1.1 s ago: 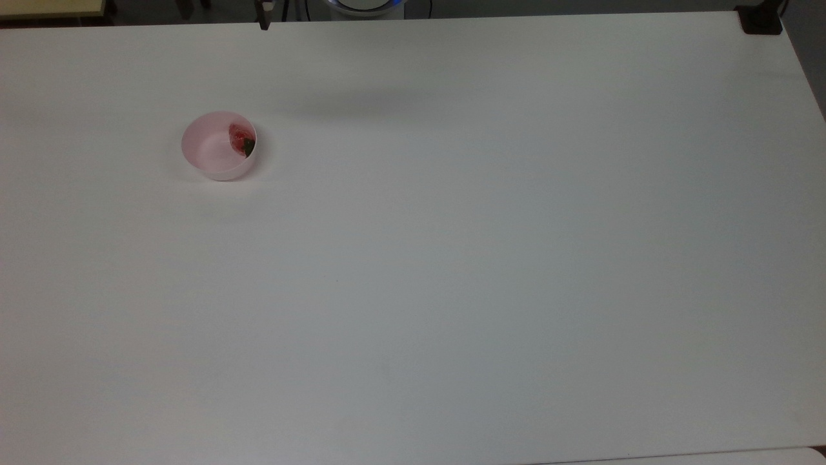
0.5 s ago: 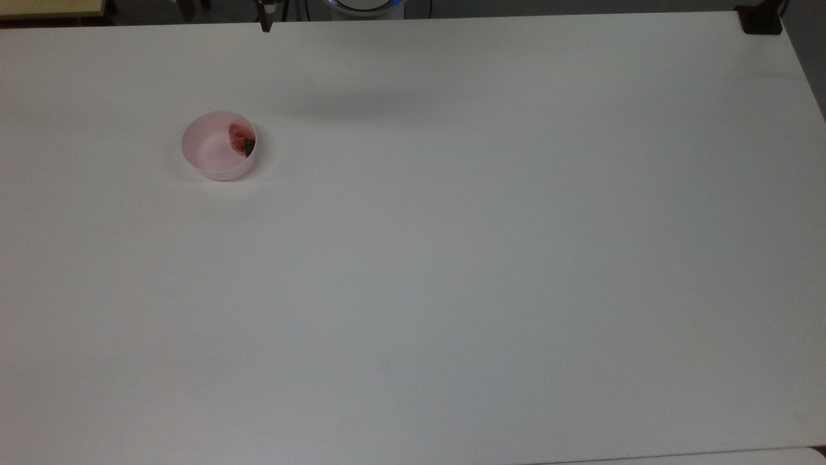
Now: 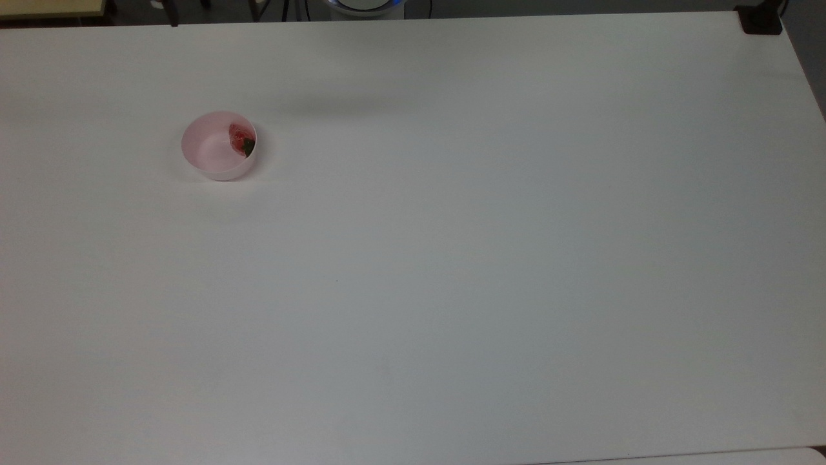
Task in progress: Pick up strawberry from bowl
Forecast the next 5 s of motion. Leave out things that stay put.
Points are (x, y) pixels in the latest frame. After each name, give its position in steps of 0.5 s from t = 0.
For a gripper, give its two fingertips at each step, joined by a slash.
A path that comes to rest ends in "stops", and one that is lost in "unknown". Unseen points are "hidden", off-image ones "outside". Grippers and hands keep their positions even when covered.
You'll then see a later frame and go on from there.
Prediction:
red strawberry with green leaves: (243, 139) (243, 139) (243, 138) (247, 138) (254, 140) (257, 142) (257, 142) (256, 144) (254, 147) (246, 147) (184, 112)
pink bowl: (219, 146) (219, 146) (220, 146) (224, 146) (230, 147) (232, 149) (234, 149) (236, 148) stops
black two-finger gripper: (174, 26)/(257, 22) (161, 87)/(229, 68) (173, 139)/(228, 123) (185, 144)/(236, 131) (192, 146)/(242, 133) (199, 144)/(248, 131) (219, 148)/(260, 136) (232, 153)/(267, 142) (241, 157)/(267, 147) (238, 154)/(259, 146) (171, 109)/(197, 105)

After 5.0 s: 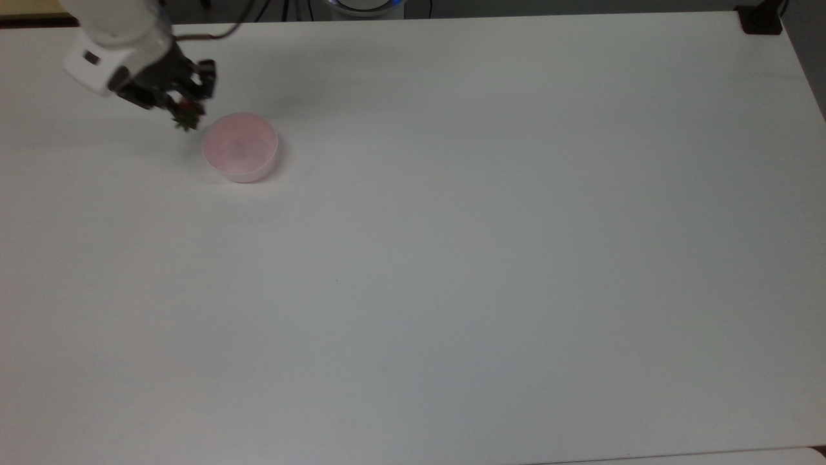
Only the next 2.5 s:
red strawberry with green leaves: (187, 112) (91, 92) (75, 129) (71, 137) stops
black two-finger gripper: (174, 110)/(200, 106) (77, 90)/(102, 87) (62, 126)/(87, 125) (40, 112)/(91, 115) (26, 87)/(94, 96) outside

